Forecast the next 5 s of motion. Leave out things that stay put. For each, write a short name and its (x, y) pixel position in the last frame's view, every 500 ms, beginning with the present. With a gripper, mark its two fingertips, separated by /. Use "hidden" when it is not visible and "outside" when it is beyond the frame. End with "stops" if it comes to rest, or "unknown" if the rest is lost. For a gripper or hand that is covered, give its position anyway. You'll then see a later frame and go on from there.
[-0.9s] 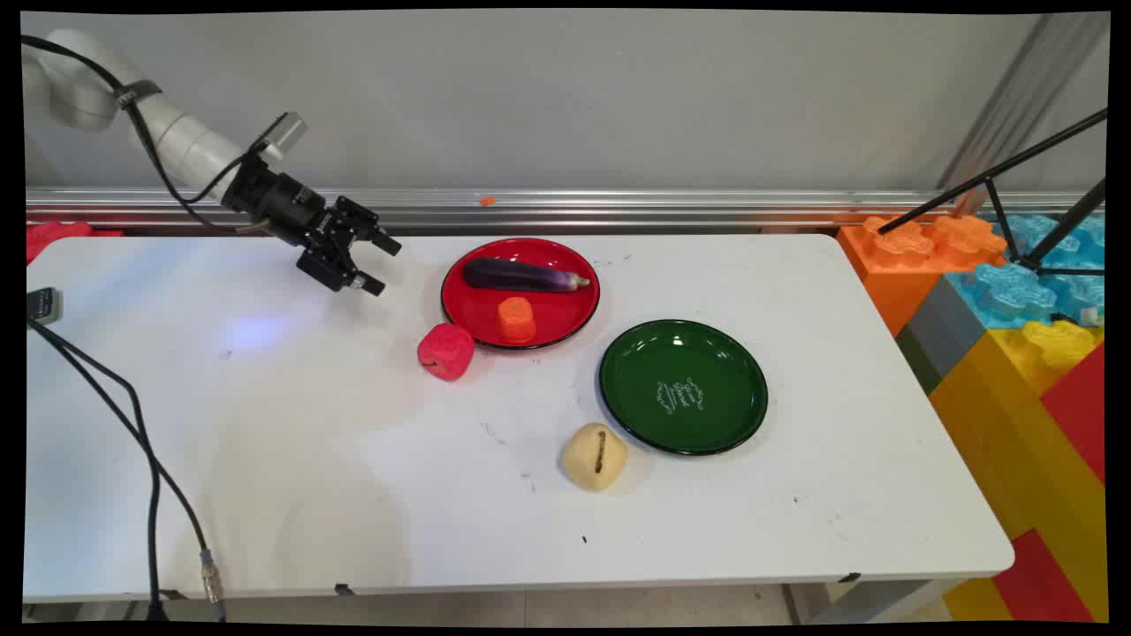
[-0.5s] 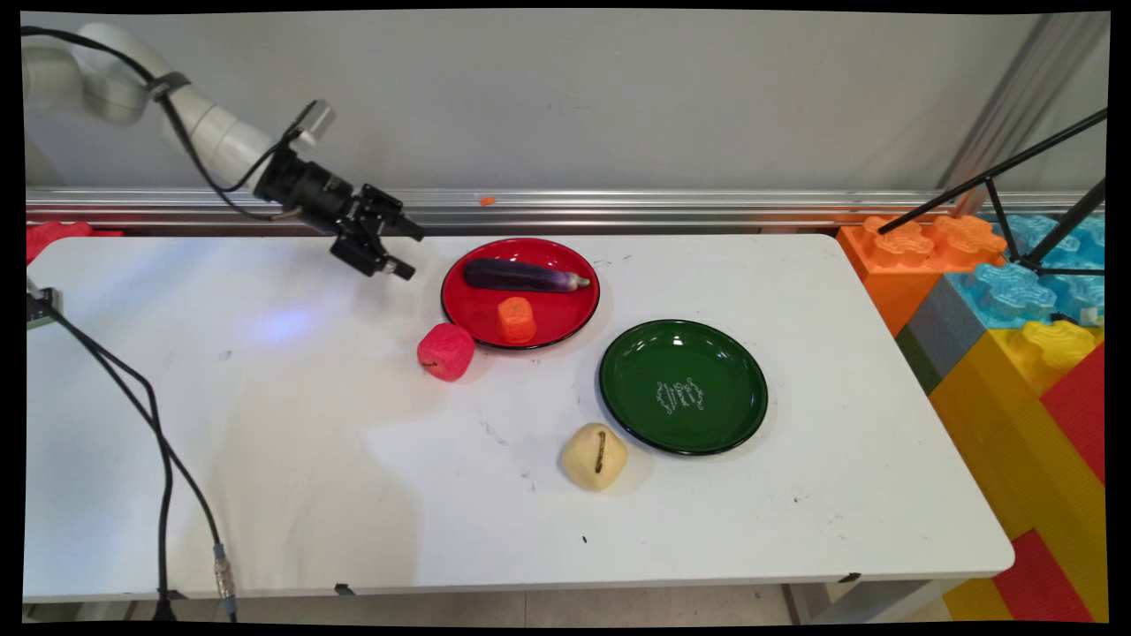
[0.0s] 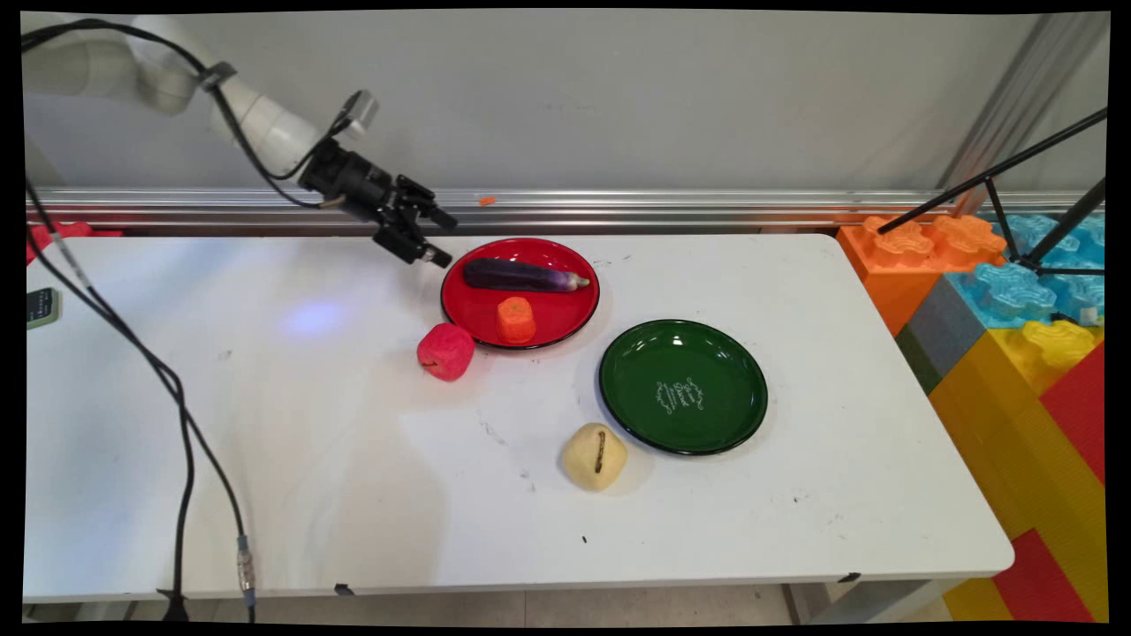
purple eggplant: (523, 277) (523, 277) (523, 277) (523, 277) (524, 279) (526, 279) (528, 274) (519, 276) (495, 294) (465, 326) (444, 366)
black robot gripper: (449, 263)/(456, 224) (470, 263)/(479, 229) (492, 277)/(501, 242) (508, 288)/(516, 253) (515, 284)/(522, 261) (520, 282)/(526, 264) (521, 276)/(527, 259) (511, 278)/(518, 262) (486, 296)/(493, 279) (453, 328)/(463, 310) (429, 367)/(442, 349)

